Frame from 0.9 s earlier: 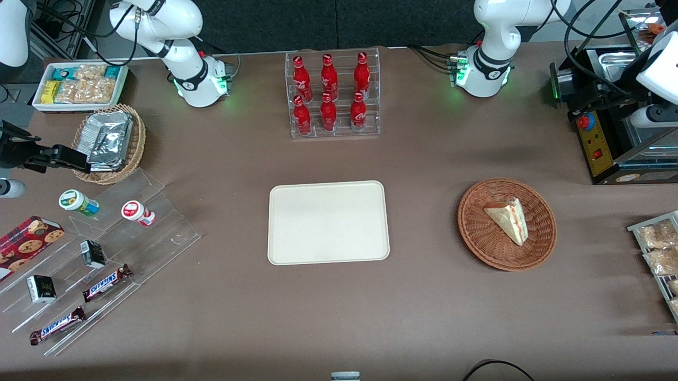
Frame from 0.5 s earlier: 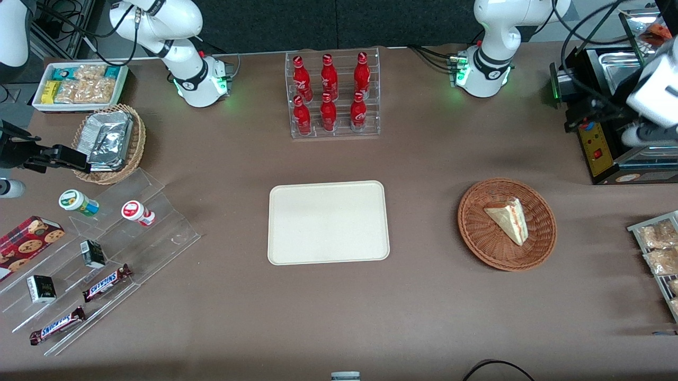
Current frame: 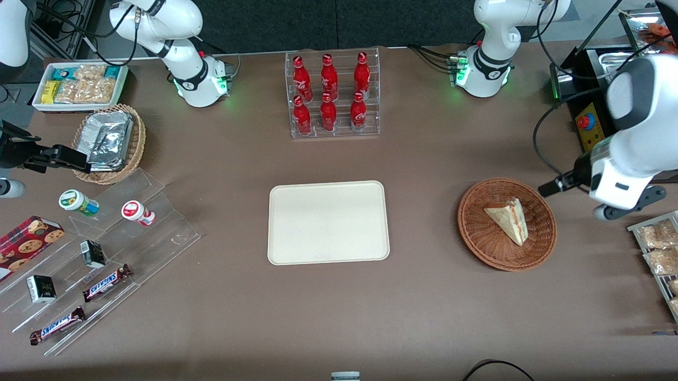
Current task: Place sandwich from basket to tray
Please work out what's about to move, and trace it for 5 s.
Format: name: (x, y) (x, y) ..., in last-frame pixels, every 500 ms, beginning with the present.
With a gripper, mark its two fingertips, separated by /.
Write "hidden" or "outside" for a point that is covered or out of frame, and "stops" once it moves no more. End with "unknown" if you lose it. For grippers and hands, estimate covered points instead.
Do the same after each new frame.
triangular sandwich: (510, 220) (510, 220) (510, 222) (511, 223) (512, 221) (498, 209) (441, 208) (371, 214) (346, 220) (350, 223) (352, 224)
gripper: (543, 191)/(575, 177) (518, 215)/(539, 196) (502, 219)/(520, 199) (499, 217)/(517, 199) (506, 215)/(513, 208) (507, 194)/(512, 190) (436, 185)/(442, 183) (365, 193)/(371, 192) (343, 201)/(348, 200) (348, 207)/(353, 206) (341, 211)/(356, 208)

